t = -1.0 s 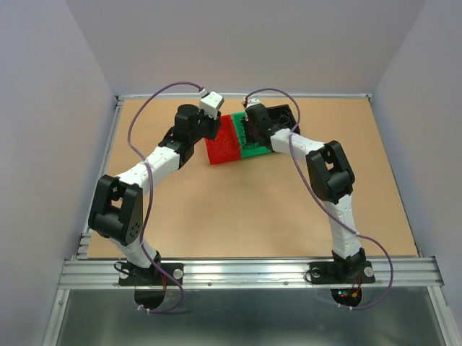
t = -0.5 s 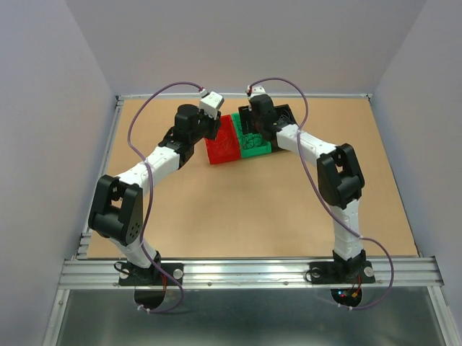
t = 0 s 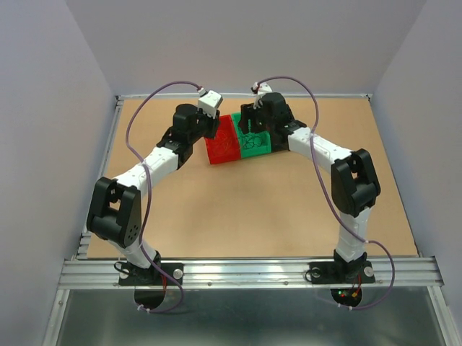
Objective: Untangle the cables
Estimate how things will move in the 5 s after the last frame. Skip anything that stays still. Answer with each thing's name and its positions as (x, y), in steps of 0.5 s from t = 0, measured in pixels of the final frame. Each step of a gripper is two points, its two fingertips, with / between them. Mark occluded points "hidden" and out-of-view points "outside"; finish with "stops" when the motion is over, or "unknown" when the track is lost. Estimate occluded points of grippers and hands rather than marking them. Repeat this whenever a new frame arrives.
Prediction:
robot's left gripper: (216, 119)/(220, 122) (216, 120)/(220, 123) (217, 121)/(221, 124) (220, 127)/(225, 130) stops
robot's right gripper: (240, 124)/(255, 120) (244, 126)/(253, 125) (243, 126)/(248, 126) (250, 117)/(263, 115) (274, 155)/(286, 155) (269, 158)/(279, 159) (269, 154)/(272, 154) (267, 145)/(267, 145) (257, 129)/(257, 129) (245, 136)/(245, 136) (246, 134)/(248, 134)

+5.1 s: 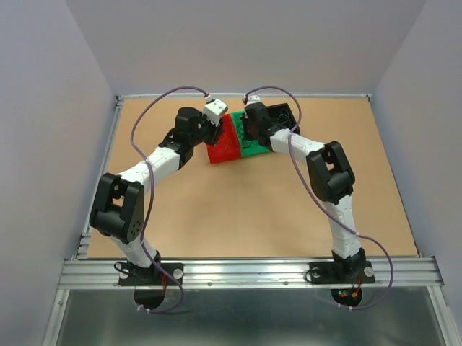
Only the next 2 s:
robot's left gripper: (219, 127)/(224, 131) (219, 127)/(224, 131) (191, 115)/(209, 125) (169, 133)/(193, 147) (175, 147)/(197, 165)
robot's right gripper: (246, 132)/(249, 131) (246, 131)/(259, 128) (260, 147)/(283, 142) (283, 169)/(304, 164) (307, 169)/(327, 163)

